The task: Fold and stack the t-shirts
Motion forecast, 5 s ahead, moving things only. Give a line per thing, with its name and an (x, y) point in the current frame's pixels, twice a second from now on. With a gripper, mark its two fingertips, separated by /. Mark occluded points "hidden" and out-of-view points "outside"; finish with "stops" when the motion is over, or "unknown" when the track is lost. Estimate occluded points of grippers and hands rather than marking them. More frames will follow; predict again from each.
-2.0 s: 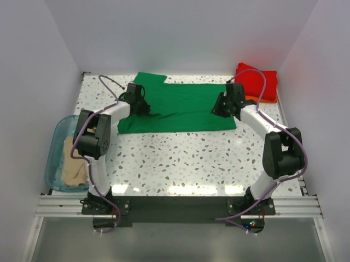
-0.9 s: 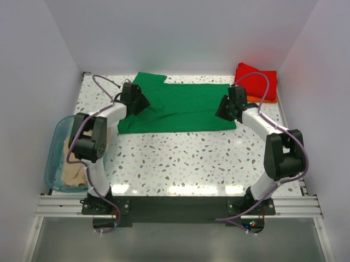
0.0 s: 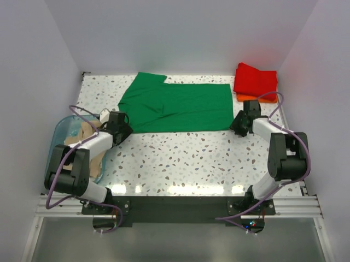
green t-shirt: (176, 106) (176, 106) (176, 106) (176, 106) (176, 106) (176, 111) (177, 123) (177, 133) stops
beige t-shirt: (86, 151) (81, 152) stops
robot's left gripper: (122, 137)/(129, 131) (116, 137)/(124, 130) (119, 134)/(124, 129) (119, 133)/(123, 129) (122, 131)/(122, 131) (120, 131)/(120, 131) (116, 141)/(116, 141) (111, 151)/(117, 144) (122, 107)/(131, 102) (138, 89)/(147, 87) (144, 88)/(151, 88)
robot's right gripper: (230, 129)/(235, 132) (231, 129)/(236, 132) (232, 128)/(238, 133) (230, 124)/(236, 128) (230, 125)/(233, 127) (235, 126)/(235, 126) (241, 145)/(241, 145) (241, 149)/(249, 157) (236, 122)/(246, 129) (228, 109)/(237, 114) (229, 104)/(238, 110)

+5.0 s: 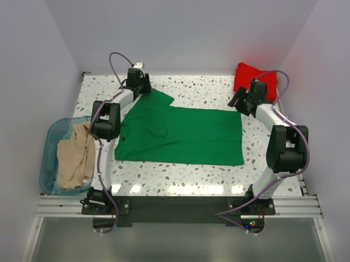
robot's left gripper: (145, 88)/(151, 88) (152, 89)/(152, 89) (151, 89)/(151, 89) (151, 88)/(151, 88) (149, 80)/(149, 80) (147, 79)/(147, 79) (140, 95)/(140, 95) (134, 111)/(134, 111) (130, 116)/(130, 116) (129, 122)/(129, 122) (129, 127)/(129, 127)
robot's right gripper: (229, 105)/(238, 110) (231, 107)/(240, 112) (234, 110)/(242, 114) (236, 112)/(238, 113) (238, 110)/(238, 110) (240, 110)/(240, 110) (242, 117)/(242, 117) (242, 126)/(242, 126) (242, 131)/(242, 131) (240, 130)/(244, 134) (238, 129)/(243, 133)

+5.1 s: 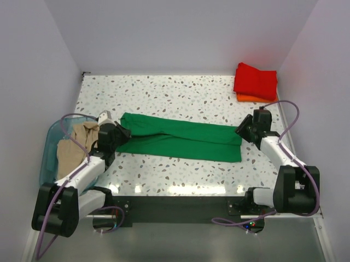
green t-shirt: (178, 139) (178, 139) (180, 139) (180, 137) (176, 130) (173, 124) stops
robot's left gripper: (129, 131)/(129, 130) (126, 138)/(131, 134) (138, 129)/(138, 129) (144, 125)/(144, 125) (150, 100)/(154, 98) (160, 89)/(169, 85) (160, 83)/(168, 79) (157, 107)/(163, 103) (157, 158)/(166, 157) (161, 167)/(170, 167) (168, 168)/(172, 168)
robot's right gripper: (235, 130)/(240, 134) (226, 133)/(231, 136) (220, 128)/(226, 130) (220, 136)/(226, 139) (195, 156)/(201, 159) (156, 151)/(162, 152) (177, 136)/(184, 137) (198, 146)/(205, 146) (203, 153)/(210, 153) (202, 158)/(209, 157) (203, 159)/(208, 159)

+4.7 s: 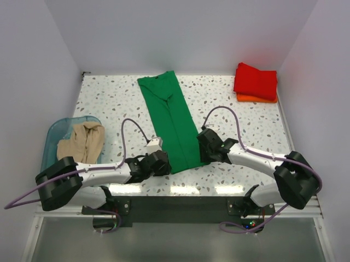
green t-shirt: (174, 122) (174, 122) (172, 123) (168, 127) (167, 128) (167, 128) (167, 128) (167, 130) stops
robot's left gripper: (163, 168)/(170, 167) (170, 169)/(170, 169) (165, 171)/(165, 171) (156, 175)/(156, 175) (154, 176)/(154, 176) (155, 177)/(155, 177) (154, 177)/(154, 177) (154, 178)/(154, 178) (154, 180)/(154, 180) (152, 179)/(156, 179) (150, 180)/(155, 179)
robot's right gripper: (202, 159)/(209, 158) (205, 159)/(207, 159) (205, 159)/(205, 159) (194, 172)/(197, 171) (188, 172)/(193, 170) (189, 174)/(193, 172) (193, 172)/(193, 172) (197, 172)/(197, 172) (199, 175)/(199, 175) (192, 175)/(196, 174) (176, 180)/(180, 178)

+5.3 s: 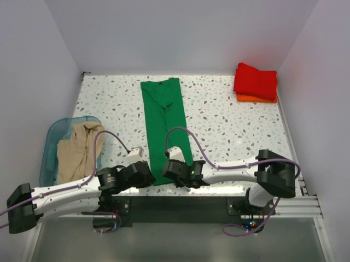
green t-shirt: (167, 132) (167, 132) (167, 132) (167, 132) (167, 132) (167, 132) (167, 132) (167, 133) (167, 133) (165, 125) (164, 116)
robot's left gripper: (150, 180)/(155, 179) (150, 180)/(155, 179) (150, 181)/(153, 180) (149, 181)/(153, 180) (149, 182)/(155, 181) (153, 181)/(157, 181) (155, 182)/(155, 182) (154, 183)/(154, 183) (157, 179)/(157, 179) (153, 153)/(153, 153) (149, 123)/(149, 123)
robot's right gripper: (176, 180)/(180, 178) (176, 179)/(180, 177) (179, 179)/(179, 179) (174, 180)/(176, 179) (192, 168)/(198, 167) (195, 178)/(201, 178) (193, 177)/(198, 178) (193, 179)/(193, 179) (194, 177)/(194, 177) (181, 151)/(181, 151) (175, 119)/(175, 119)

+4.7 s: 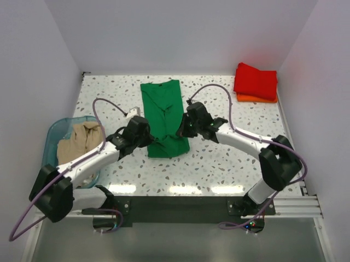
green t-shirt: (165, 120) (164, 114) (164, 113) (164, 113) (164, 112) (165, 112) (166, 113) (169, 125) (172, 136) stops
robot's left gripper: (152, 138)/(152, 138) (147, 115)/(147, 115) (148, 114)/(148, 114) (144, 114)/(147, 112) (149, 106)/(151, 105) (159, 112)/(159, 112) (157, 112)/(157, 112) (156, 126)/(156, 126) (149, 139)/(151, 138) (141, 162)/(146, 159) (145, 168)/(151, 166)
robot's right gripper: (178, 134)/(178, 134) (177, 113)/(177, 113) (181, 111)/(181, 111) (179, 104)/(182, 105) (180, 103)/(186, 105) (166, 111)/(170, 112) (169, 110)/(174, 110) (169, 122)/(175, 122) (179, 136)/(189, 136) (192, 157)/(201, 158) (191, 166)/(198, 169)

